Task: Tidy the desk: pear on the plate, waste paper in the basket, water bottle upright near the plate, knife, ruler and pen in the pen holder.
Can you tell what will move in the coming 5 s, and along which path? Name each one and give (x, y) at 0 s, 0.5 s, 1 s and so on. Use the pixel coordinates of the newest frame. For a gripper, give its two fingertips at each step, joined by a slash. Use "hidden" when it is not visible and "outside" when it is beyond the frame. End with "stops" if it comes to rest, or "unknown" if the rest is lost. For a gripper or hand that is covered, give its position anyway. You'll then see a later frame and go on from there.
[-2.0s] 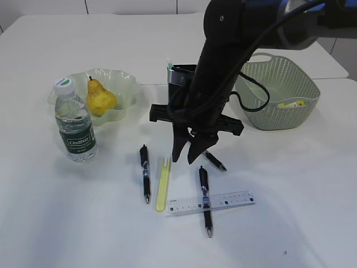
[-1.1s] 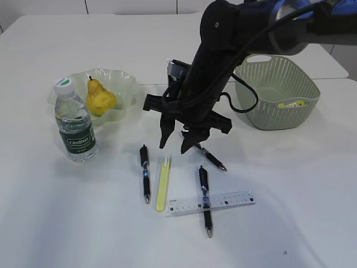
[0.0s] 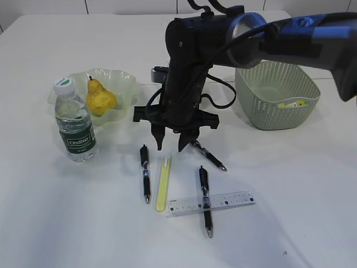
yellow utility knife: (163, 184) (163, 184) (163, 184) (163, 184) (163, 184) (163, 184) (164, 184) (166, 184) (166, 184) (170, 185) (160, 163)
robot's right gripper: (159, 146)/(178, 148) (166, 161)/(185, 162) (162, 167)/(181, 167) (156, 167)/(175, 168) (157, 170)/(176, 171) (157, 172)/(176, 173) (160, 172)/(179, 173) (160, 174)/(179, 175) (161, 175)/(179, 176) (166, 175)/(174, 176) (156, 161)/(163, 161)

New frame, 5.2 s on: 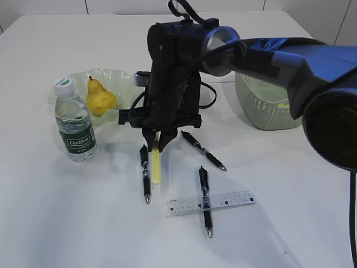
yellow utility knife: (156, 156) (151, 104) (165, 60) (179, 17) (185, 8) (186, 18) (188, 29) (183, 33) (186, 47) (188, 63) (186, 68)
robot's right gripper: (151, 147)/(158, 147) (143, 94)/(150, 93) (158, 20)/(166, 18) outside outside (182, 20)/(188, 17) (185, 22)/(192, 20) (179, 24)/(185, 23) (183, 42)/(189, 41) (185, 55)/(190, 54) (185, 59)/(192, 57)

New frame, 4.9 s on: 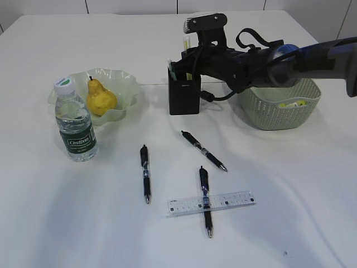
yellow utility knife: (188, 63) (182, 83) stops
robot's left gripper: outside outside outside outside outside outside outside/(18, 60) (39, 45)/(62, 58) (67, 49)/(88, 64) (99, 66)/(117, 83) (149, 113)/(163, 134)
robot's right gripper: (185, 57)/(191, 55) (183, 61)/(194, 58) (186, 53)/(197, 50) (198, 26)/(210, 24) (221, 6)/(235, 5) (243, 11)/(259, 10) (247, 14)/(264, 14) (247, 5)/(265, 5) (311, 2)/(331, 0) outside outside

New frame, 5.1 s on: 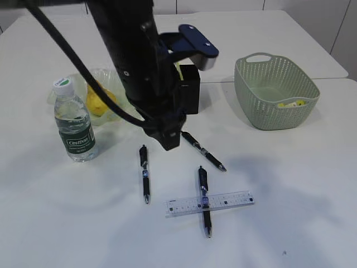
robot's left gripper: (158, 120)/(171, 142) (198, 149)/(209, 178) (213, 152)/(226, 180) (219, 156)/(232, 183) (217, 170)/(229, 197) (220, 179)/(232, 205) (222, 181)/(233, 208) (220, 189)/(230, 216) (217, 187)/(227, 213) (218, 187)/(228, 214) (219, 189)/(229, 215)

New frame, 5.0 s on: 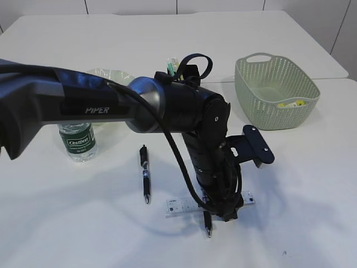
clear plastic ruler: (211, 203) (211, 203) (209, 203) (210, 197) (222, 179) (242, 152) (260, 126) (267, 91) (256, 65) (236, 46) (209, 32)
robot's left gripper: (219, 189)/(229, 215) (220, 196)/(225, 209) (218, 198)/(223, 211) (216, 197)/(221, 210) (230, 175)/(235, 188) (249, 144)/(256, 156) (267, 115)/(275, 127) (280, 73)/(289, 84) (273, 55)/(284, 64) (239, 31)/(250, 38) (203, 12)/(214, 19)

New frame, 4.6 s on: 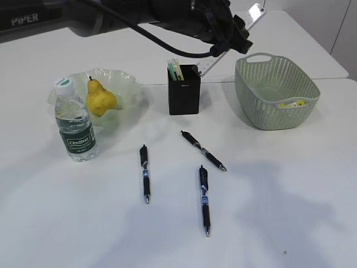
clear plastic ruler: (230, 40) (200, 29) (171, 18) (166, 10) (178, 16) (186, 23) (189, 27) (190, 35) (192, 41) (194, 45) (194, 46)
robot's left gripper: (232, 27)/(244, 34) (189, 8)/(200, 14) outside outside (178, 1)/(190, 1) (185, 9)/(197, 9) (187, 9)/(199, 10) (189, 20)/(201, 22) (192, 28)/(203, 31) stops

